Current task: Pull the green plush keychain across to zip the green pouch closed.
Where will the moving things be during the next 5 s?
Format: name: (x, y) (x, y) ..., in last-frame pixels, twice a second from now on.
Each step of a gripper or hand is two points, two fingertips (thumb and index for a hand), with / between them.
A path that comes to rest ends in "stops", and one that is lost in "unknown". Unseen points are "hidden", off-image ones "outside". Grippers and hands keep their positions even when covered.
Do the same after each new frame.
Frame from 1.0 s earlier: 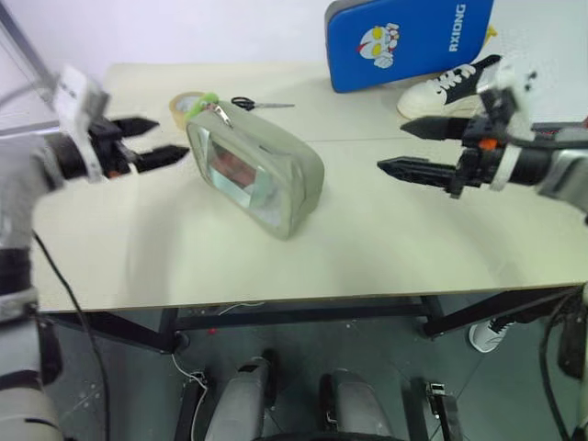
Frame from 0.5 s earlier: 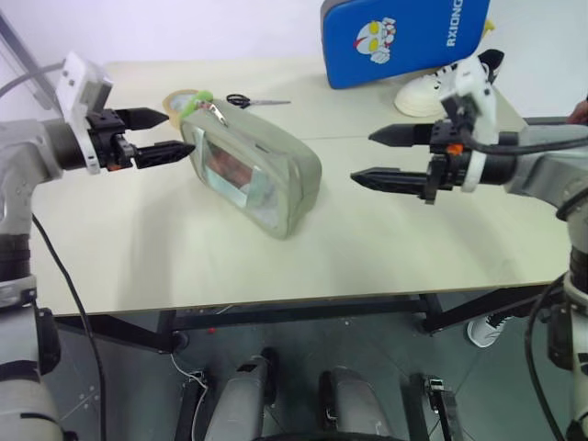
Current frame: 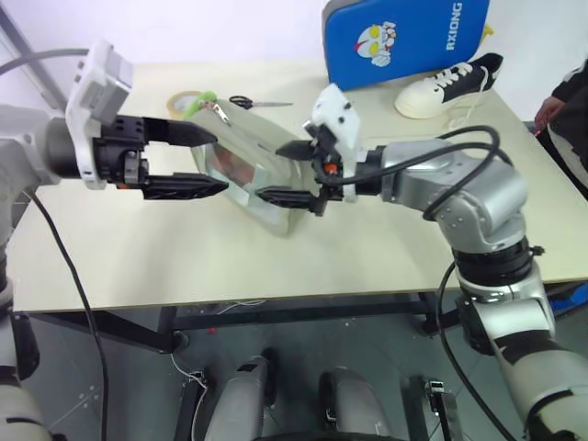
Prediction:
green pouch: (254, 168) (253, 169) (297, 169) (288, 169) (292, 170) (303, 176) (310, 179) (310, 182) (308, 182) stops
green plush keychain: (201, 104) (197, 109) (222, 131) (213, 137) (218, 137) (229, 144) (235, 148) (233, 150) (236, 150) (251, 147) (269, 143)
left gripper: (218, 139)/(230, 186) (205, 134)/(221, 178) (210, 138)/(227, 179) (202, 135)/(221, 173) (201, 140)/(221, 177) (194, 137)/(215, 173) (168, 137)/(192, 165) (188, 133)/(213, 157) (215, 139)/(234, 160) (220, 135)/(233, 154) (218, 128)/(231, 153)
right gripper: (275, 152)/(255, 192) (287, 170)/(281, 179) (357, 155)/(353, 164) (313, 110)/(307, 141) (298, 145)/(290, 157) (306, 150)/(301, 172) (334, 134)/(328, 164) (356, 164)/(354, 173) (355, 170)/(352, 178) (352, 168)/(349, 176) (351, 167)/(347, 175)
human hand: (544, 125)/(536, 128) (530, 126)/(523, 128) (558, 156)/(550, 158) (582, 169)/(577, 167) (565, 147)/(560, 149) (558, 146)/(551, 146) outside outside (548, 126)/(540, 126) stops

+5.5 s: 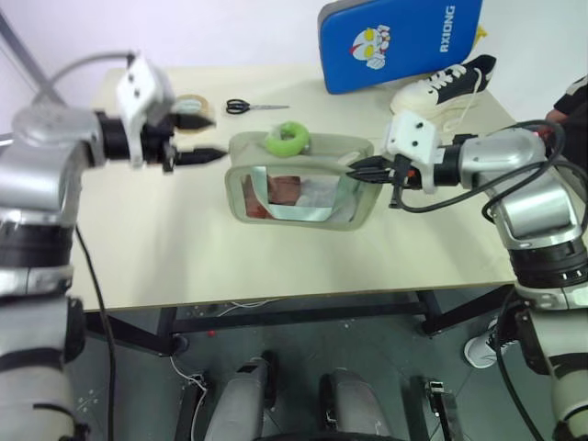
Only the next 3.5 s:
green pouch: (303, 180) (303, 180) (306, 180) (313, 180) stops
green plush keychain: (288, 139) (288, 139) (291, 139) (293, 141) (300, 137) (421, 98) (423, 155) (402, 201)
left gripper: (216, 122)/(229, 152) (229, 159)/(238, 169) (236, 169)/(244, 176) (242, 171)/(249, 178) (243, 168)/(251, 175) (243, 167)/(250, 174) (238, 163)/(249, 179) (230, 159)/(245, 186)
right gripper: (349, 165)/(345, 174) (348, 165)/(344, 174) (358, 140)/(350, 175) (273, 130)/(264, 171) (286, 140)/(280, 151) (414, 86)/(411, 94) (431, 126)/(418, 140) (430, 150)/(403, 170)
human hand: (553, 126)/(546, 125) (561, 143)/(554, 140) outside (559, 144)/(552, 145) (561, 151)/(555, 153) outside outside (583, 165)/(577, 161)

